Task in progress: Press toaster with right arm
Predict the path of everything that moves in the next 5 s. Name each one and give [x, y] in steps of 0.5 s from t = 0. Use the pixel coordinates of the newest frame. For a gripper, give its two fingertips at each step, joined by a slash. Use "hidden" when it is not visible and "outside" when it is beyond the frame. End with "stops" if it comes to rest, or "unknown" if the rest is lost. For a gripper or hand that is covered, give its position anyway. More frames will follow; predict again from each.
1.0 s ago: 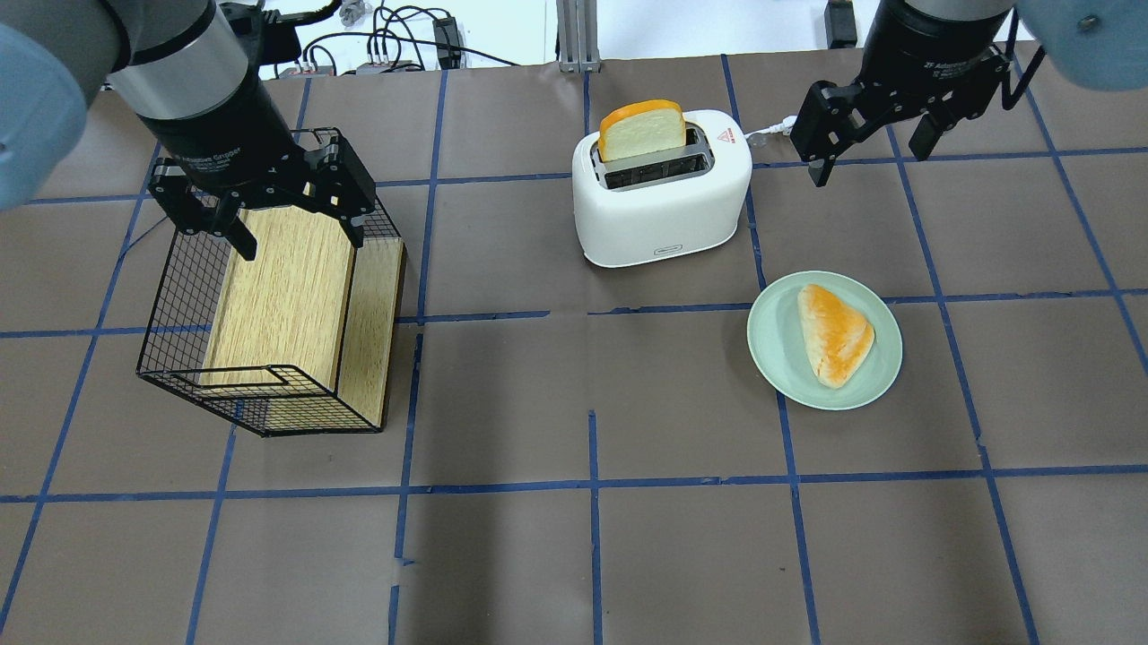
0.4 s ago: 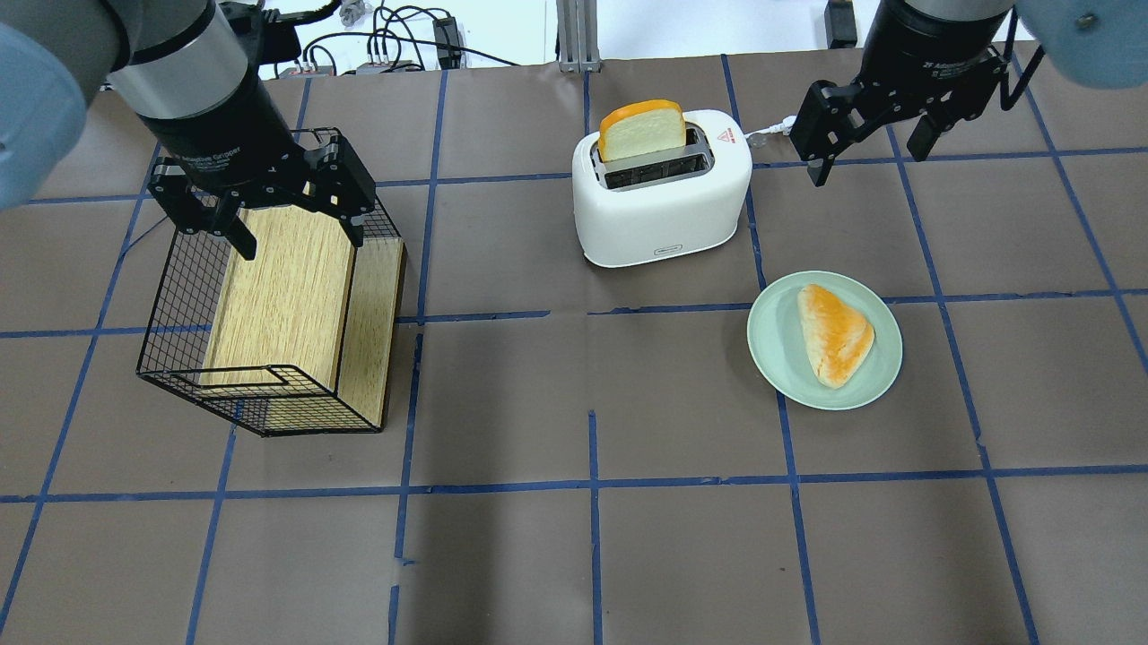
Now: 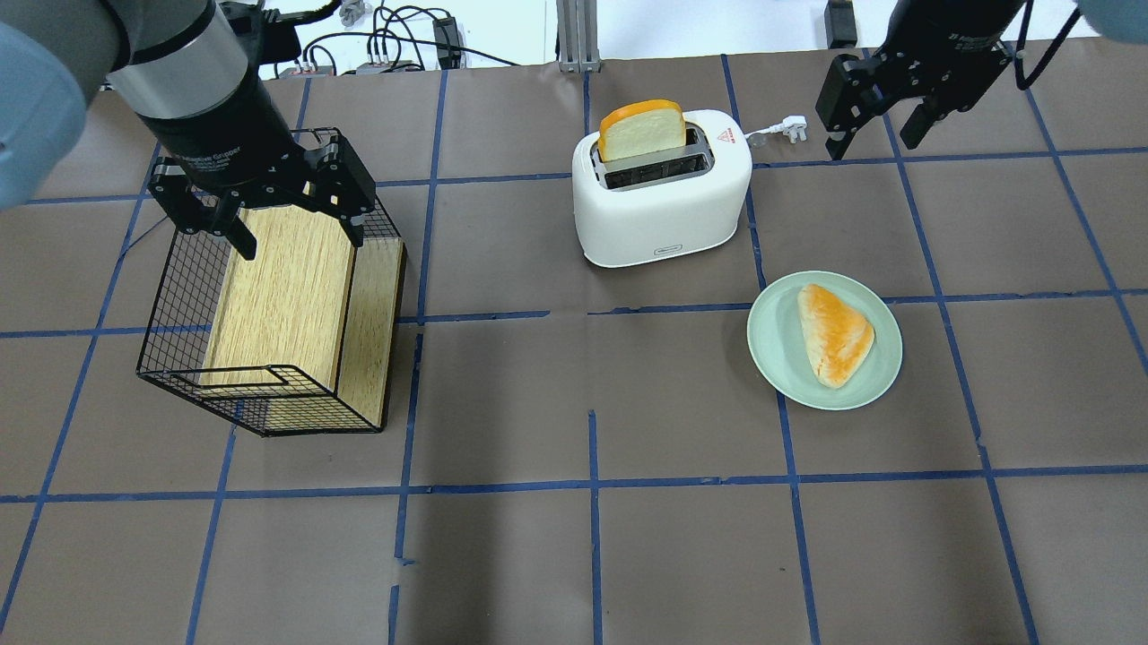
robot's right gripper: [832, 150]/[907, 139] [837, 110]/[843, 110] [791, 108]/[791, 108] [782, 106]/[782, 106] [771, 121]/[771, 121] [766, 136]/[766, 137] [762, 151]/[762, 151] [761, 170]/[761, 170] [761, 177]/[761, 177] [790, 114]/[807, 113] [814, 17]/outside

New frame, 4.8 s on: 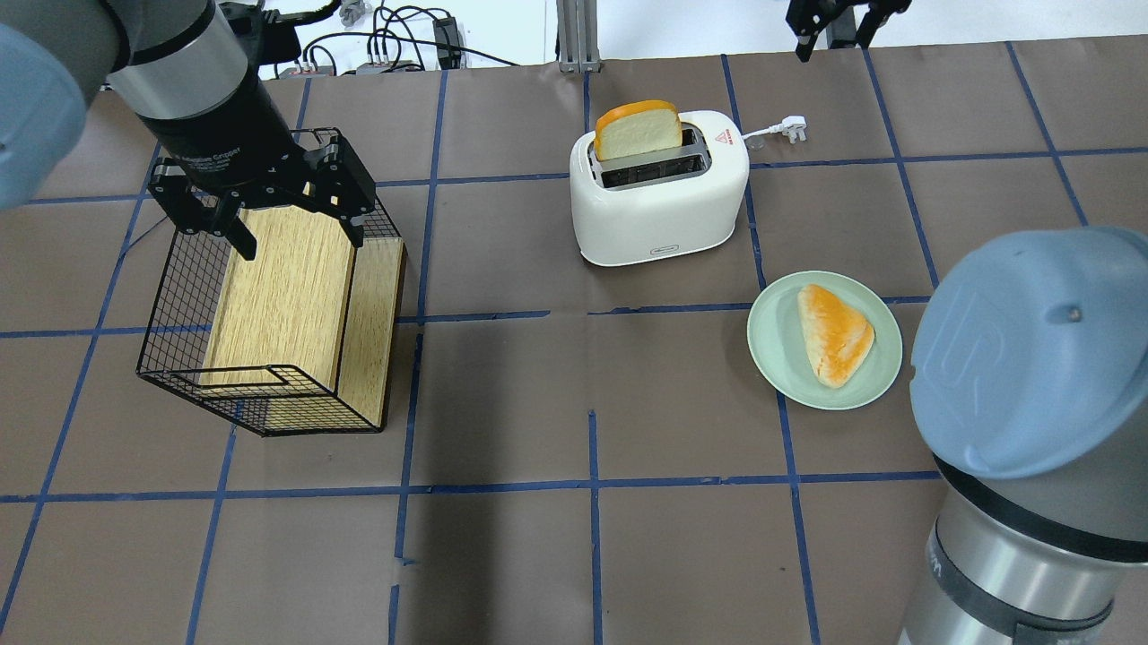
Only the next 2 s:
robot's right gripper: [806, 57]/[859, 45] [818, 10]/outside [814, 93]/[899, 63] [844, 210]/[932, 179] [865, 200]/[956, 171]

